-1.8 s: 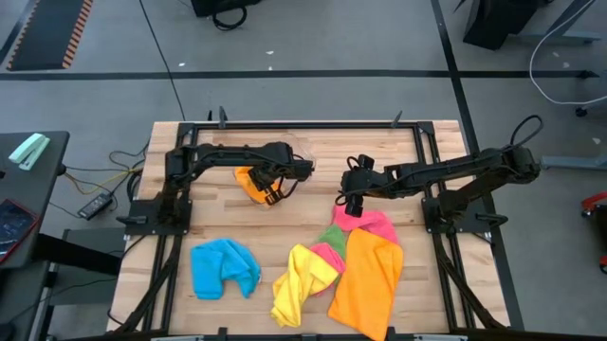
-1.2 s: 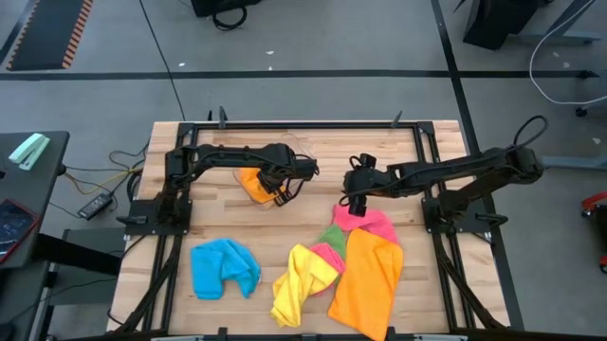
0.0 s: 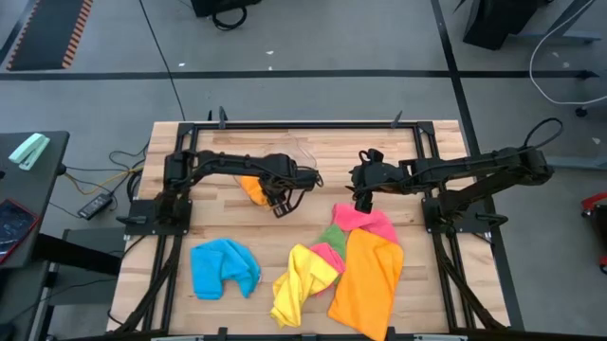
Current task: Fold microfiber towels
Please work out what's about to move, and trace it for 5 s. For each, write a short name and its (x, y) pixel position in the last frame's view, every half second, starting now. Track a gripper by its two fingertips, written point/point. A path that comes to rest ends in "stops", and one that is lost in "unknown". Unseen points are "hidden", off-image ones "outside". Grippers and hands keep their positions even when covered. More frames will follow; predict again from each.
robot's left gripper: (268, 191)/(271, 199) (268, 185)/(271, 197) (264, 182)/(266, 190) (264, 173)/(266, 180) (263, 178)/(264, 182) (251, 183)/(251, 186) (247, 175)/(247, 177) (256, 196)/(256, 197) (263, 205)/(263, 205) (273, 202)/(274, 204) (284, 233)/(284, 234)
robot's right gripper: (346, 187)/(349, 173) (346, 187)/(349, 173) (346, 187)/(349, 173) (346, 187)/(349, 173) (346, 187)/(349, 173) (345, 186)/(348, 173) (345, 186)/(348, 173) (345, 187)/(348, 174) (345, 189)/(349, 176) (344, 204)/(345, 190) (348, 236)/(345, 222)

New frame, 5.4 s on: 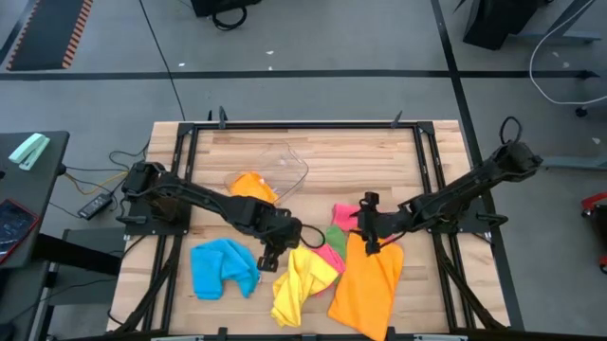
pink microfiber towel: (366, 226) (364, 225) (360, 221) (356, 218) (352, 215) (350, 214) (349, 215) (347, 217) (347, 212) (329, 205) (319, 215)
robot's left gripper: (286, 249)/(286, 250) (284, 255)/(284, 256) (286, 253)/(286, 255) (315, 224)/(315, 227) (329, 202)/(327, 217) (335, 198)/(333, 214) (337, 201)/(335, 213) (337, 207)/(337, 208) (333, 191)/(333, 191) (314, 184)/(313, 186) (302, 201)/(301, 202)
robot's right gripper: (350, 229)/(350, 216) (352, 229)/(350, 219) (349, 220)/(349, 218) (351, 213)/(351, 211) (349, 208)/(349, 206) (348, 207)/(348, 206) (347, 211)/(347, 209) (348, 213)/(348, 211) (351, 215)/(351, 206) (347, 218)/(348, 208) (337, 229)/(337, 218)

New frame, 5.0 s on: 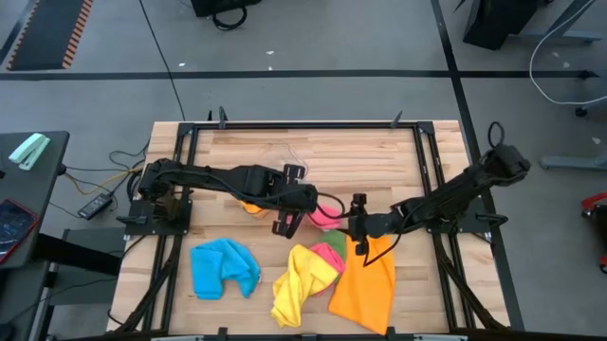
pink microfiber towel: (319, 215) (319, 215) (319, 214) (324, 210) (334, 188) (346, 152) (345, 166) (347, 174) (348, 187) (348, 199) (345, 201)
robot's left gripper: (302, 201)/(301, 202) (301, 202)/(301, 202) (301, 202)/(301, 202) (306, 201)/(306, 202) (315, 170)/(315, 171) (328, 133)/(328, 134) (324, 160)/(324, 160) (316, 173)/(316, 174) (315, 193)/(315, 194) (315, 202)/(315, 204) (311, 204)/(309, 211)
robot's right gripper: (337, 229)/(337, 218) (337, 228)/(336, 214) (337, 220)/(337, 214) (343, 209)/(343, 208) (363, 184)/(363, 184) (381, 141)/(381, 141) (379, 155)/(379, 154) (381, 162)/(381, 161) (375, 190)/(375, 190) (379, 212)/(377, 208) (373, 213)/(369, 203)

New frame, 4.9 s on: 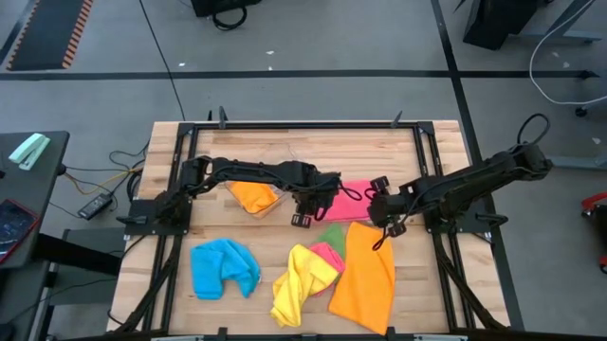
pink microfiber towel: (345, 201) (343, 201) (341, 201) (337, 202) (334, 201) (331, 202) (331, 202) (331, 202) (331, 202) (329, 202) (322, 204)
robot's left gripper: (312, 203)/(311, 210) (307, 206)/(303, 214) (297, 196)/(293, 200) (303, 198)/(298, 202) (305, 202)/(294, 206) (300, 204)/(290, 209) (298, 207)/(288, 211) (293, 210)/(293, 210) (295, 211)/(295, 211) (288, 211)/(288, 211) (284, 216)/(284, 216)
robot's right gripper: (375, 214)/(371, 204) (369, 215)/(368, 205) (363, 216)/(362, 206) (360, 217)/(359, 207) (357, 217)/(356, 207) stops

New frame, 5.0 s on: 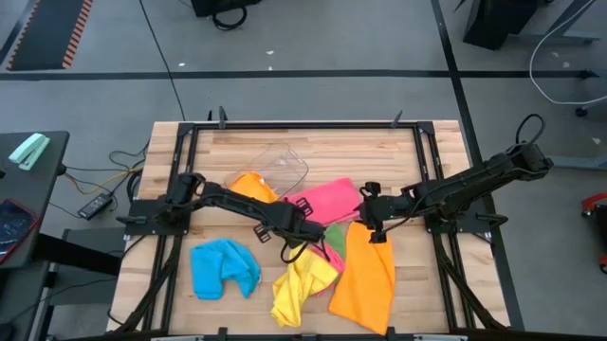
robot's left gripper: (284, 216)/(284, 216) (291, 211)/(291, 212) (294, 209)/(294, 209) (304, 205)/(303, 206) (310, 203)/(310, 204) (318, 202)/(317, 202) (319, 201)/(318, 201) (323, 203)/(322, 203) (333, 199)/(326, 205) (318, 200)/(310, 208) (312, 200)/(300, 212)
robot's right gripper: (355, 221)/(354, 211) (352, 204)/(353, 195) (361, 192)/(364, 184) stops

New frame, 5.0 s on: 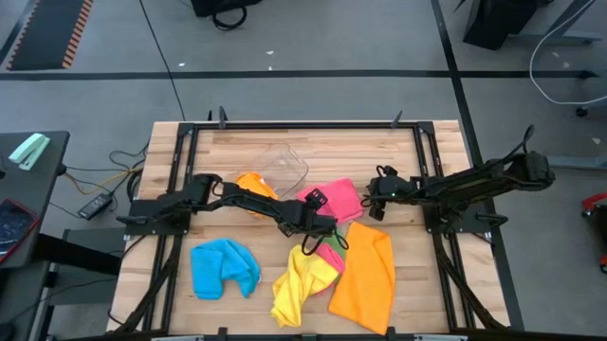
pink microfiber towel: (330, 202) (330, 202) (331, 202) (332, 202) (333, 203) (333, 204) (333, 205) (335, 196) (338, 186) (341, 183) (341, 174)
robot's left gripper: (312, 200)/(300, 212) (313, 196)/(305, 204) (307, 206)/(307, 206) (318, 204)/(311, 211) (322, 197)/(316, 208) (324, 195)/(322, 203) (324, 197)/(322, 203) (312, 201)/(310, 206) (319, 172)/(318, 175) (327, 193)/(326, 195) (320, 168)/(319, 169)
robot's right gripper: (363, 195)/(366, 187) (363, 196)/(366, 188) (363, 196)/(366, 188) (364, 197)/(367, 188) (360, 194)/(363, 186) (363, 199)/(366, 190) (359, 211)/(360, 202) (358, 209)/(359, 200) (358, 207)/(360, 198) (363, 188)/(366, 179) (362, 189)/(365, 181)

